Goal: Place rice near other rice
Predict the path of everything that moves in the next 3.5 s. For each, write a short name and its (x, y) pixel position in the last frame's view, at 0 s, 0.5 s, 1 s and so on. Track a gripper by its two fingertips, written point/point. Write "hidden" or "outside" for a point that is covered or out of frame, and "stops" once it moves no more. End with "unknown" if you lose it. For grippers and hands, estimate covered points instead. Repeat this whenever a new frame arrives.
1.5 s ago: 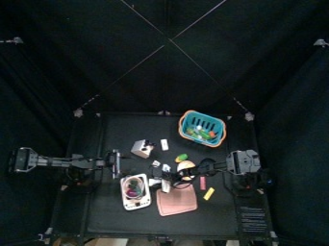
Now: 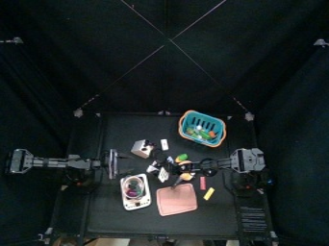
robot's right gripper: (150, 174)/(153, 167) (151, 168)/(155, 162) (151, 166)/(156, 160) (156, 149)/(162, 146) (165, 140)/(173, 139) stops

